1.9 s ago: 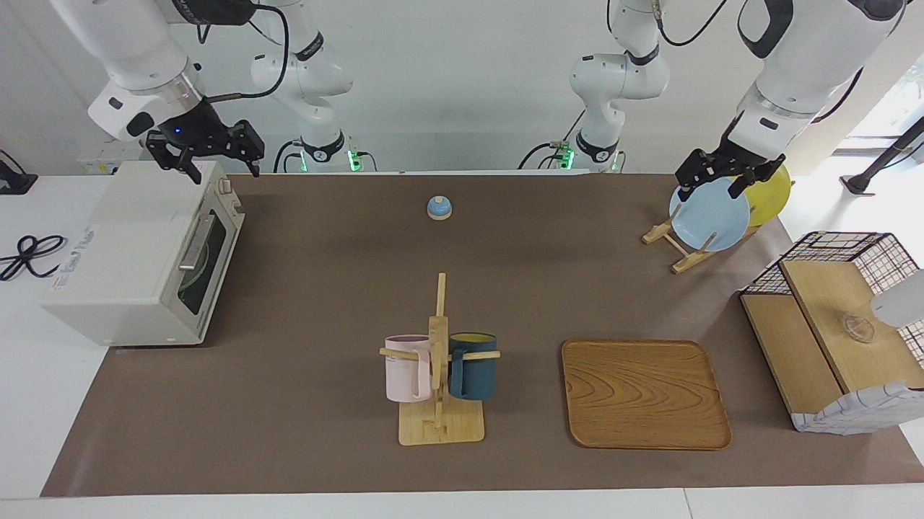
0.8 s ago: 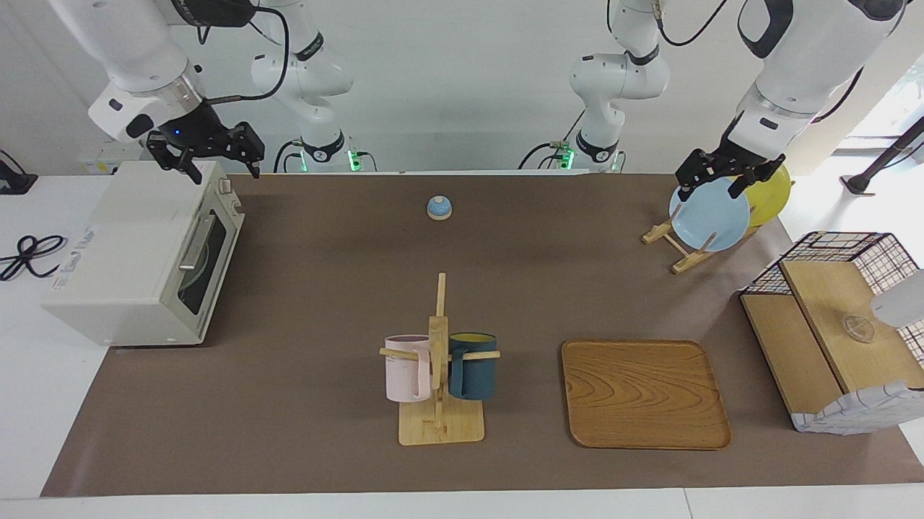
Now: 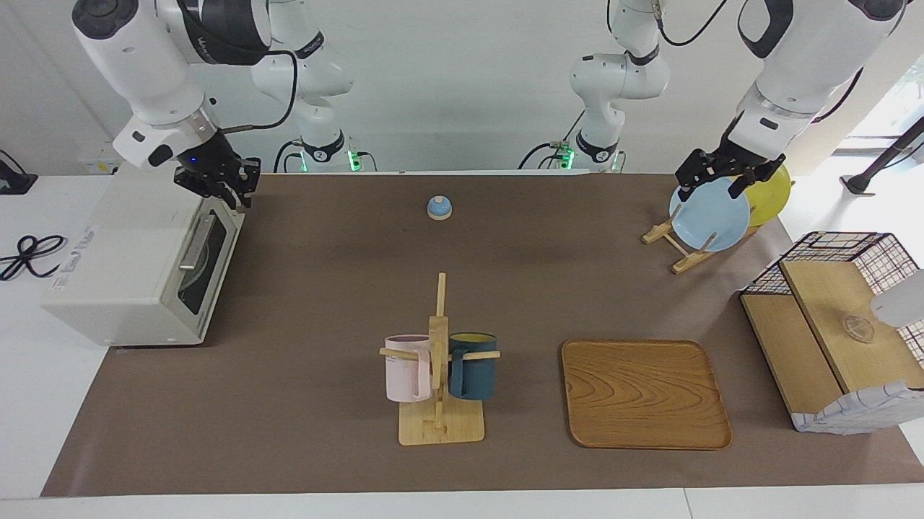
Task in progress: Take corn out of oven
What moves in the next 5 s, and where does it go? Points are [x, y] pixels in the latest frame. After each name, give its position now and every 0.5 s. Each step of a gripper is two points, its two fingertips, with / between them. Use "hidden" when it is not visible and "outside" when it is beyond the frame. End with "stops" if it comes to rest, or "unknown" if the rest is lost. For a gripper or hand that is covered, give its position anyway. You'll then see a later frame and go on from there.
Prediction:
toaster oven door: [205, 262] [205, 262] [205, 262] [205, 262] [209, 261] [228, 265] [240, 269] [247, 276] [251, 282] stops
light green plate: hidden hidden hidden hidden [176, 264] [185, 263] [192, 262] [198, 263] [203, 264] stops
yellow corn cob: hidden hidden hidden hidden [175, 262] [182, 260] [190, 259] [197, 259] [203, 260] stops
robot's right gripper: [242, 217]/[246, 216] [226, 239]/[226, 239] [202, 242]/[203, 242] [200, 243]/[200, 243] [206, 245]/[206, 245] [254, 259]/[254, 259] [278, 273]/[279, 273] [290, 282]/[290, 282] [296, 280]/[297, 280] [285, 266]/[295, 265] [235, 260]/[270, 259]

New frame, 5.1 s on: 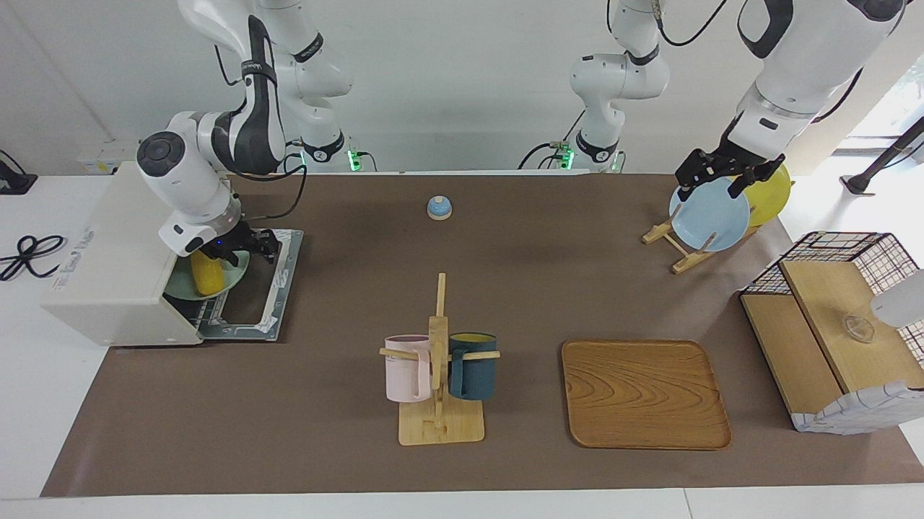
toaster oven door: [253, 284] [253, 284] [253, 284] [253, 284] [253, 284] [253, 284] [253, 284] [253, 284] [253, 284] [251, 281] [237, 273]
light green plate: [206, 265] [209, 265] [280, 268] [367, 258] [441, 254] [450, 259] stops
yellow corn cob: [206, 262] [209, 262] [266, 268] [354, 259] [433, 254] [451, 257] stops
robot's left gripper: [686, 197]/[732, 193] [686, 197]/[732, 193] [686, 197]/[732, 193] [685, 197]/[732, 194] [693, 197]/[739, 193] [692, 198]/[737, 193] [663, 205]/[707, 200] [556, 223]/[596, 214] [465, 264]/[499, 253] [439, 285]/[470, 271] [442, 282]/[471, 268]
robot's right gripper: [237, 264]/[270, 261] [246, 264]/[258, 263] [317, 252]/[319, 252] [428, 239]/[429, 239] [484, 246]/[485, 246] [481, 256]/[500, 256] [438, 264]/[438, 264] [360, 277]/[360, 278] [308, 289]/[308, 289] [293, 284]/[293, 284] [250, 252]/[251, 252]

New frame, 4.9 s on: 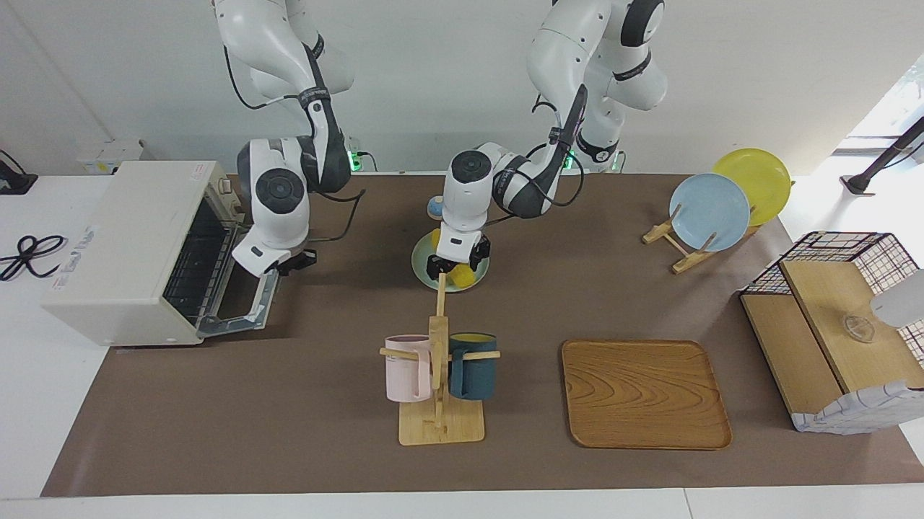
toaster oven door: [245, 275] [206, 262] stops
yellow corn cob: [452, 257] [452, 257] [464, 256] [548, 265] [627, 297] [649, 367] [644, 377] stops
robot's left gripper: [442, 283]/[472, 269] [445, 279]/[464, 271] [451, 277]/[470, 270] [547, 290]/[569, 284] [643, 330]/[666, 326] [642, 391]/[667, 389] [634, 400]/[658, 399] [631, 400]/[666, 398] [650, 379]/[694, 377] [704, 286]/[752, 280] [708, 213]/[756, 208]
robot's right gripper: [266, 260]/[267, 260] [196, 237]/[197, 237] [210, 222]/[222, 221] [221, 185]/[273, 178] [227, 182]/[279, 177] [214, 194]/[266, 191] [207, 197]/[259, 195] stops

